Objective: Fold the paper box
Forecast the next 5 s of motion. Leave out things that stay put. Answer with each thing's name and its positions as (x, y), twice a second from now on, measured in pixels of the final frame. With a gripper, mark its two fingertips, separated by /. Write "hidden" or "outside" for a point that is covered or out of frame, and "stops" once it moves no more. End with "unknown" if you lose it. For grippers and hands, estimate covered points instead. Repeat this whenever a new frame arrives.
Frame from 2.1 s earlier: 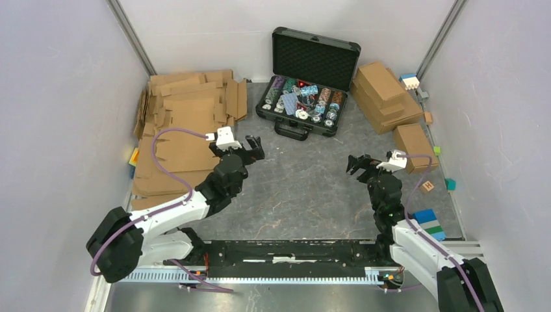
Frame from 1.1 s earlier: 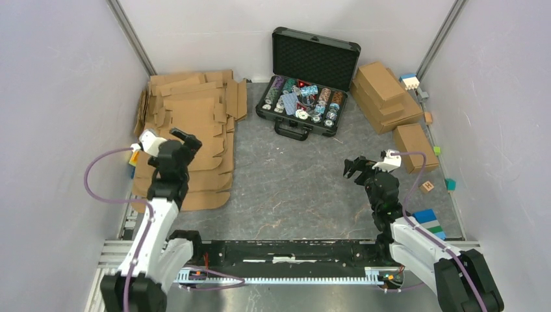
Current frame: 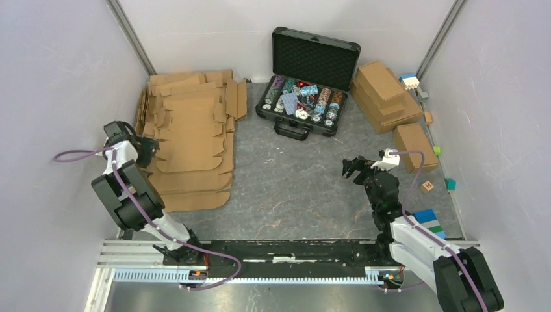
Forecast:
brown cardboard box blank: (191, 134) (195, 129) (199, 120) (203, 126) (207, 138) (209, 138) (213, 140) (218, 141) (244, 151) (270, 160) (284, 165)
robot's left gripper: (151, 172)/(157, 152) (161, 161)/(162, 157) (170, 144)/(170, 144) (212, 146)/(212, 146) (219, 176)/(227, 166) (208, 183)/(218, 167) (216, 168)/(216, 168) (222, 161)/(222, 161) (253, 181)/(253, 181) (283, 194)/(283, 194) (306, 198)/(306, 198)
robot's right gripper: (345, 159)/(366, 163) (344, 160)/(365, 163) (344, 160)/(364, 164) (335, 161)/(355, 162) (321, 164)/(339, 161) (321, 165)/(339, 161) (321, 164)/(339, 161) (321, 164)/(339, 161) (316, 173)/(326, 181) (316, 179)/(322, 190) (317, 187)/(323, 200)

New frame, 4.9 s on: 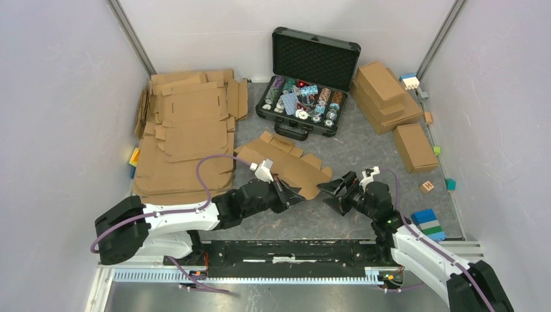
brown cardboard box blank: (283, 165) (288, 171) (291, 177) (291, 178) (291, 178) (291, 178) (290, 179) (291, 169) (293, 168) (294, 173) (294, 189)
robot's left gripper: (304, 198)/(304, 198) (307, 208)/(310, 206) (270, 187)/(281, 182) (236, 177)/(253, 172) (228, 178)/(242, 175) (238, 186)/(246, 183) (247, 177)/(247, 177) (249, 170)/(249, 170) (252, 172)/(252, 172) (250, 183)/(250, 183) (243, 190)/(254, 185)
robot's right gripper: (317, 186)/(323, 199) (320, 189)/(321, 192) (332, 194)/(332, 194) (326, 193)/(341, 198) (321, 197)/(336, 200) (321, 196)/(335, 197) (323, 198)/(340, 199) (319, 201)/(334, 205) (315, 199)/(326, 205) (321, 190)/(328, 193) (330, 194)/(331, 194)

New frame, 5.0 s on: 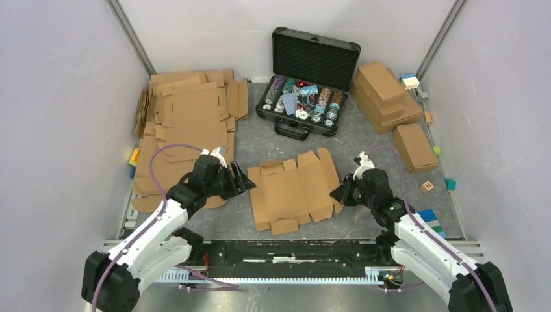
brown cardboard box blank: (294, 190) (296, 190) (297, 189) (298, 188) (300, 186) (300, 180) (307, 168) (312, 164) stops
robot's left gripper: (243, 190)/(254, 185) (247, 203)/(257, 198) (262, 199)/(262, 199) (265, 194)/(265, 194) (267, 190)/(267, 190) (269, 184)/(269, 184) (283, 168)/(283, 168) (287, 161)/(287, 161) (284, 158)/(290, 160) (276, 150)/(285, 153) (278, 152)/(278, 152)
robot's right gripper: (331, 193)/(332, 193) (334, 185)/(336, 184) (333, 190)/(335, 189) (328, 194)/(337, 191) (323, 193)/(333, 188) (325, 185)/(326, 185) (332, 176)/(332, 176) (331, 179)/(331, 179) (329, 184)/(329, 184) (330, 185)/(330, 185) (327, 189)/(339, 182)

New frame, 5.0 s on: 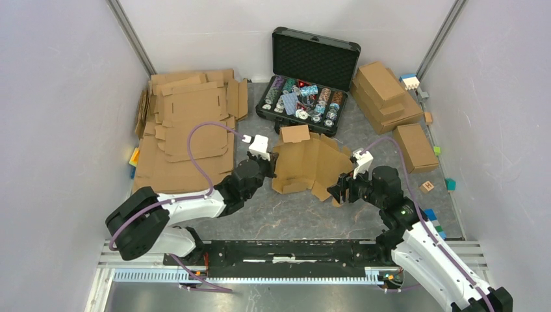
brown cardboard box blank: (311, 164) (313, 167) (316, 169) (316, 166) (320, 167) (322, 166) stops
robot's right gripper: (327, 188)/(340, 181) (328, 185)/(347, 175) (327, 186)/(341, 179) (328, 186)/(347, 177) (341, 173)/(364, 168) (349, 166)/(374, 159) (337, 167)/(337, 167) (320, 182)/(320, 182) (314, 177)/(314, 177) (307, 169)/(307, 169) (304, 178)/(304, 178)

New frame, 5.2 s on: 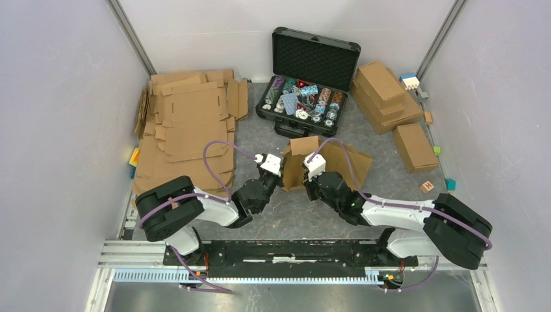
brown cardboard box blank: (325, 165) (329, 168) (330, 170) (331, 171) (334, 173) (336, 175) (337, 173) (336, 171) stops
robot's left gripper: (286, 157)/(286, 157) (288, 159)/(288, 159) (289, 159)/(289, 159) (291, 160)/(291, 160) (294, 165)/(296, 165) (293, 172)/(293, 172) stops
robot's right gripper: (303, 180)/(303, 180) (303, 188)/(303, 188) (304, 195)/(304, 195) (307, 194)/(307, 194) (312, 199)/(312, 199) (313, 199)/(313, 199) (308, 190)/(313, 187) (321, 185)/(337, 176) (342, 160)/(370, 150) (347, 155)/(374, 145) (348, 166)/(373, 157)

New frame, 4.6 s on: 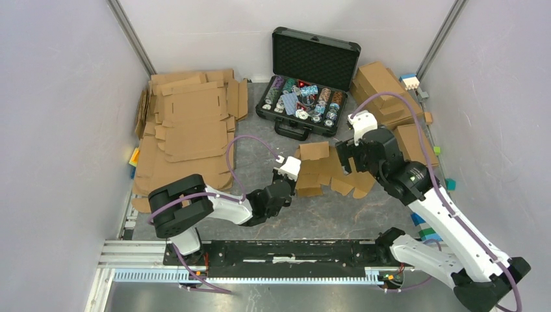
brown cardboard box blank: (334, 170) (334, 170) (328, 171) (325, 170) (324, 168) (320, 167) (316, 169) (318, 167) stops
robot's right gripper: (344, 157)/(370, 147) (346, 167)/(368, 159) (326, 174)/(344, 167) (331, 185)/(351, 176) (344, 180)/(345, 179) (339, 180)/(340, 180) (330, 186)/(330, 185) (325, 187)/(325, 187) (326, 188)/(338, 180) (335, 180)/(344, 176) (332, 176)/(333, 176)

